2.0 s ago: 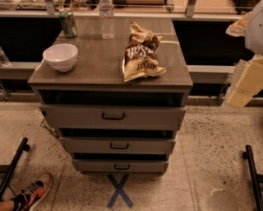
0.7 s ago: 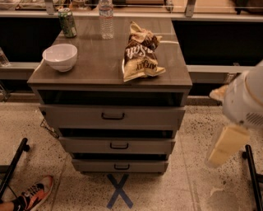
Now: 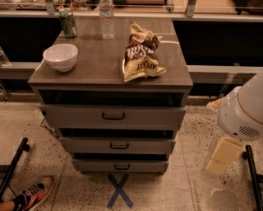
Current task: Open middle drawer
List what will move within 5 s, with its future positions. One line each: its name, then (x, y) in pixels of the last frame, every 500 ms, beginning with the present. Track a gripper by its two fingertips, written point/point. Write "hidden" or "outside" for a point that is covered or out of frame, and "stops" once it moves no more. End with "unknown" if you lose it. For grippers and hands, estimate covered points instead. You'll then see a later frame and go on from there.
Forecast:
robot gripper: (207, 106)/(208, 173) (196, 115)/(190, 177) (177, 126)/(169, 182) (163, 133)/(153, 184) (159, 134)/(149, 183) (153, 139)/(144, 185) (144, 147)/(136, 188) (143, 150)/(136, 190) (143, 154)/(135, 192) (142, 154)/(134, 190) (142, 153)/(135, 190)

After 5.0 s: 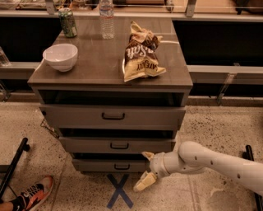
robot gripper: (142, 153)/(135, 190) (144, 147)/(138, 184) (144, 141)/(138, 179) (144, 137)/(136, 175) (143, 135)/(134, 172) (142, 133)/(133, 170) (143, 132)/(134, 168) (144, 131)/(135, 166) (146, 129)/(136, 164) (145, 131)/(138, 162) (143, 136)/(138, 157)

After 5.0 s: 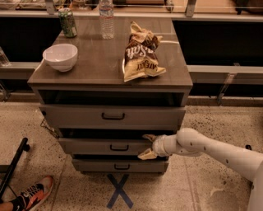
gray drawer with black handle: (118, 144) (118, 144) (118, 144) (117, 145) (117, 148) (117, 149) (117, 150) (117, 152) (117, 153) (116, 157) (116, 159)
robot gripper: (143, 136)/(138, 157) (143, 136)/(138, 157) (143, 137)/(139, 156) (143, 139)/(140, 158) (146, 143)/(142, 163) (149, 144)/(144, 166) (151, 145)/(146, 169) (152, 150)/(148, 172) (153, 152)/(150, 176) (154, 161)/(153, 175) (155, 167)/(155, 174)

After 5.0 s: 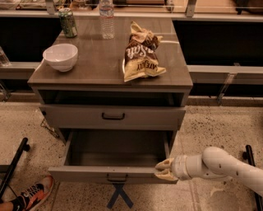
gray drawer with black handle: (116, 159) (116, 159) (116, 159) (116, 159) (116, 159) (116, 160) (116, 160) (116, 162) (115, 164) stops
robot gripper: (155, 167)/(155, 174) (155, 167)/(155, 172) (154, 166)/(154, 168) (149, 164)/(149, 166) (144, 163)/(144, 165) (143, 163)/(143, 166) (143, 164)/(143, 167) (144, 167)/(144, 169) (148, 170)/(148, 172) (150, 169)/(150, 171) (152, 168)/(152, 171)

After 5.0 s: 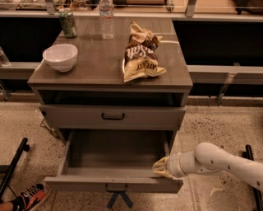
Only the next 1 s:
robot gripper: (152, 168)/(152, 171) (159, 160)/(159, 163) (172, 152)/(172, 157)

